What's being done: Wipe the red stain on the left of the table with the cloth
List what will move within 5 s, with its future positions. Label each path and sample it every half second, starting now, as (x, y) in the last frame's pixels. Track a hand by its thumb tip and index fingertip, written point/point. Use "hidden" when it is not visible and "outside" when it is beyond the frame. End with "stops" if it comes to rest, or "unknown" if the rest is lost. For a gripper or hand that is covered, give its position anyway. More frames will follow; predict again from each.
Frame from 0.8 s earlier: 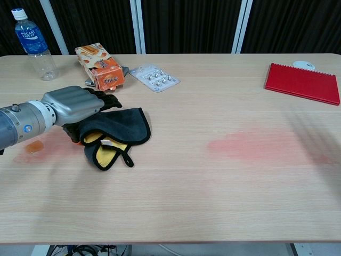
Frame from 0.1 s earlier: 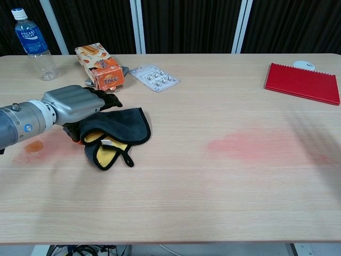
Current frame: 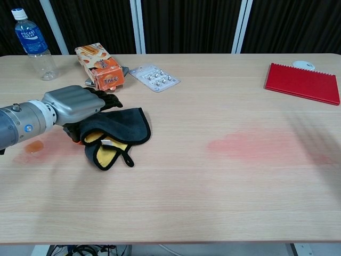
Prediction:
dark grey and yellow cloth: (113, 134) (113, 134) (109, 134) (96, 136) (74, 141) (47, 141) (29, 129) (35, 139) (36, 144) (22, 134) (23, 137)
left robot hand: (87, 140)/(121, 106) (88, 141)/(119, 110) (88, 139)/(112, 116) (79, 140)/(96, 125) (55, 146)/(73, 130) (26, 146)/(43, 129) (8, 134)/(25, 115) (16, 150)/(33, 130) (19, 156)/(36, 137) outside outside

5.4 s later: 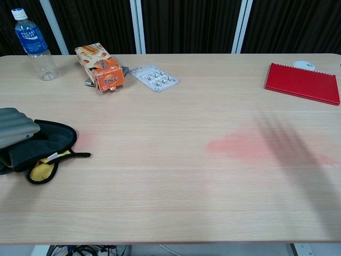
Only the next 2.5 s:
dark grey and yellow cloth: (34, 150) (29, 154) (22, 140) (41, 129) (75, 122) (98, 115)
left robot hand: (15, 162)/(33, 142) (8, 166)/(28, 146) (3, 149)/(20, 130) (24, 135)/(40, 116) (61, 126)/(78, 103) (83, 118)/(103, 79)

